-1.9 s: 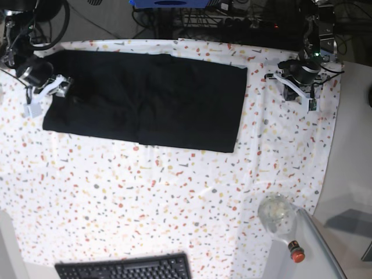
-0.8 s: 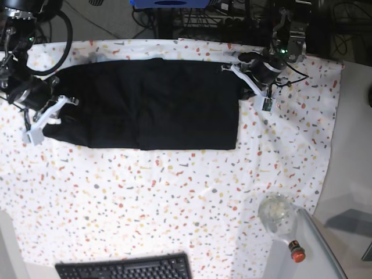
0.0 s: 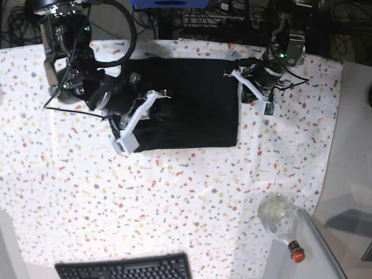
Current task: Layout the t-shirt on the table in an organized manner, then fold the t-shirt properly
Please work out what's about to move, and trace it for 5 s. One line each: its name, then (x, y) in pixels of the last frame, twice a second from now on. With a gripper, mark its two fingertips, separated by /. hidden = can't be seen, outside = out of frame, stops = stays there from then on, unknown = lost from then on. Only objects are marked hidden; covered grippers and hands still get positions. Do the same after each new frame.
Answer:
black t-shirt: (177, 104) (189, 103) (193, 103) (197, 103) (200, 103) stops
robot's left gripper: (245, 100)/(245, 100) (245, 102)/(245, 102) (246, 102)/(245, 102) (251, 100)/(251, 100) (306, 93)/(305, 93) (317, 88)/(317, 88) (344, 75)/(343, 75) (343, 69)/(343, 69) (343, 69)/(343, 69) (343, 68)/(343, 68) (341, 63)/(341, 63)
robot's right gripper: (167, 119)/(165, 119) (197, 116)/(195, 116) (216, 114)/(214, 114) (227, 113)/(213, 116) (242, 104)/(223, 112) (263, 106)/(246, 119) (220, 150)/(218, 151) (184, 119)/(184, 119) (218, 113)/(195, 120) (227, 123)/(204, 131) (223, 128)/(197, 134)

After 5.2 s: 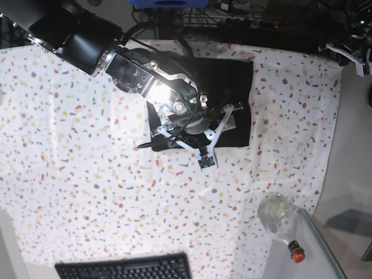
robot's left gripper: (341, 63)/(341, 63) (341, 63)/(341, 63) (341, 63)/(341, 63) (341, 63)/(341, 63) (339, 65)/(339, 65) (340, 65)/(340, 65) (339, 65)/(339, 65) (339, 66)/(339, 66) (328, 69)/(328, 69) (331, 67)/(331, 67) (331, 67)/(331, 67)
robot's right gripper: (219, 133)/(192, 139) (210, 144)/(208, 144) (230, 154)/(228, 155) (230, 163)/(225, 164) (258, 98)/(240, 109) (236, 89)/(221, 99) (235, 88)/(234, 89) (247, 79)/(246, 80) (257, 76)/(250, 83) (219, 148)/(219, 148) (219, 145)/(219, 145)

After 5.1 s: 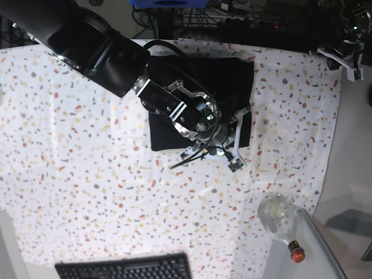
black t-shirt: (200, 103) (200, 103) (200, 103) (200, 103) (200, 103) (200, 103) (206, 99) (214, 93) (200, 101) (185, 109) (179, 111)
robot's left gripper: (331, 67)/(331, 67) (329, 82)/(329, 82) (302, 93)/(289, 93) (288, 99)/(261, 99) (278, 98)/(252, 98) (259, 104)/(236, 105) (246, 97)/(245, 97) (248, 111)/(247, 109) (219, 135)/(218, 133) (172, 152)/(171, 150) (178, 148)/(177, 146)
robot's right gripper: (227, 148)/(227, 148) (231, 168)/(231, 168) (110, 146)/(110, 146) (79, 132)/(79, 132) (91, 122)/(90, 122) (90, 121)/(90, 121) (90, 120)/(89, 120) (85, 111)/(85, 111) (49, 110)/(48, 110) stops

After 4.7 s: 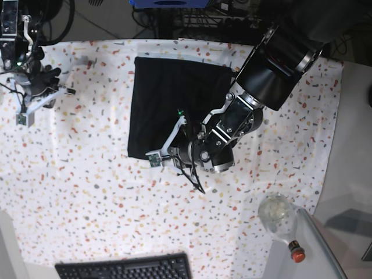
black t-shirt: (179, 112) (180, 110) (180, 109) (180, 109) (180, 109) (180, 109) (180, 109) (179, 110) (176, 112) (174, 115) (171, 117)
robot's left gripper: (173, 150)/(172, 148) (178, 148)/(177, 146) (183, 190)/(174, 152) (278, 132)/(278, 132) (320, 56)/(320, 56) (318, 57)/(318, 57) stops
robot's right gripper: (50, 109)/(49, 108) (50, 108)/(49, 108) (52, 104)/(52, 104) (134, 130)/(134, 130) (158, 163)/(147, 167) (153, 154)/(142, 157) (145, 163)/(145, 163) (151, 159)/(122, 159) (141, 157)/(140, 157) (143, 163)/(142, 163) (121, 156)/(120, 156)

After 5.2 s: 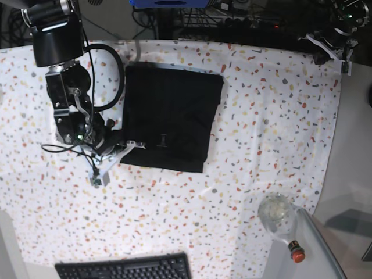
robot's left gripper: (317, 62)/(317, 62) (285, 79)/(284, 79) (276, 73)/(276, 73) (275, 72)/(275, 72) (275, 72)/(275, 72) (278, 70)/(278, 70) (278, 74)/(278, 74) (268, 81)/(268, 81) (229, 100)/(229, 100) (219, 88)/(219, 88) (276, 59)/(276, 59)
robot's right gripper: (121, 156)/(120, 156) (207, 165)/(185, 173) (202, 164)/(182, 170) (201, 163)/(190, 166) (196, 159)/(195, 159) (189, 170)/(188, 170) (191, 170)/(183, 171) (173, 128)/(172, 128) (160, 97)/(160, 97) (152, 87)/(152, 88) (107, 55)/(107, 55)

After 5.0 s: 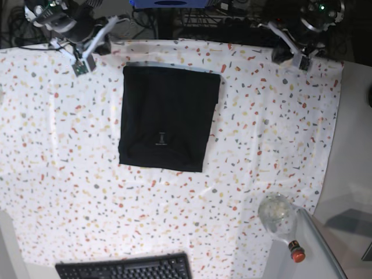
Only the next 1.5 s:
robot's left gripper: (276, 59)/(276, 59) outside outside (218, 6)/(218, 6)
robot's right gripper: (107, 55)/(107, 55) outside outside outside

